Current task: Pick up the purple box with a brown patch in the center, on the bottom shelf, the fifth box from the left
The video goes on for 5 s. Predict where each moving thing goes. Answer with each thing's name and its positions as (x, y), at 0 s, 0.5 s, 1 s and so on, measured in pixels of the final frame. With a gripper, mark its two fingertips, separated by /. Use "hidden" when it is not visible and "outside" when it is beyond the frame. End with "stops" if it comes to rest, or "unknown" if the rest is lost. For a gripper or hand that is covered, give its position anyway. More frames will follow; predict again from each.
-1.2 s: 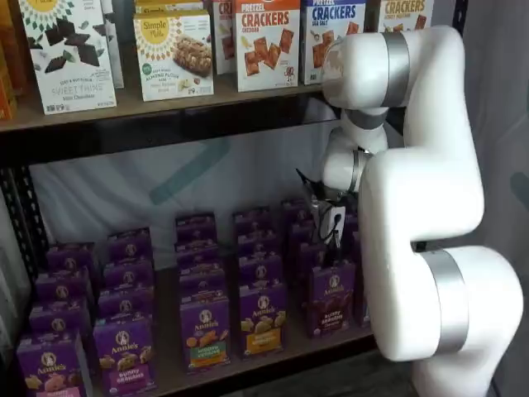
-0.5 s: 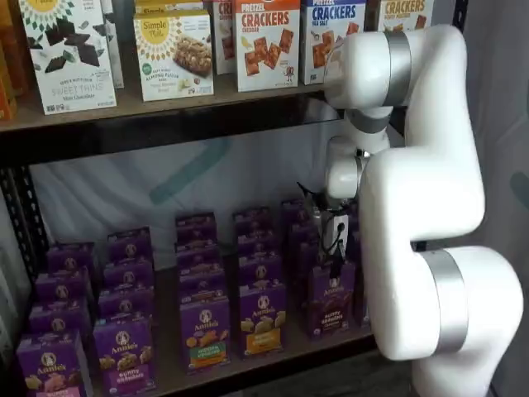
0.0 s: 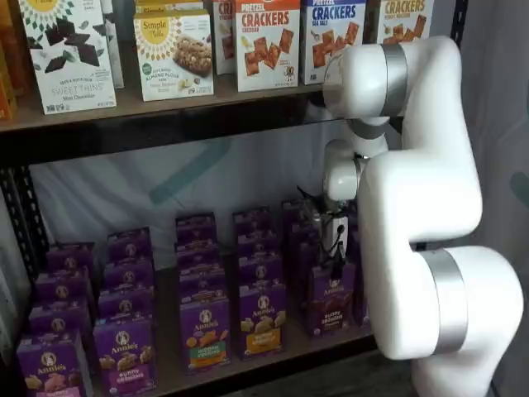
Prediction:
white gripper with black fingers: (336, 280)/(326, 265) (336, 285)/(326, 270) (336, 290)/(326, 275) (334, 292)/(326, 280) (332, 292)/(327, 283) (331, 292)/(327, 285) (330, 293)/(326, 285) (328, 292)/(324, 285) (328, 294)/(324, 287) (330, 293)/(326, 285) (330, 289)/(326, 280)

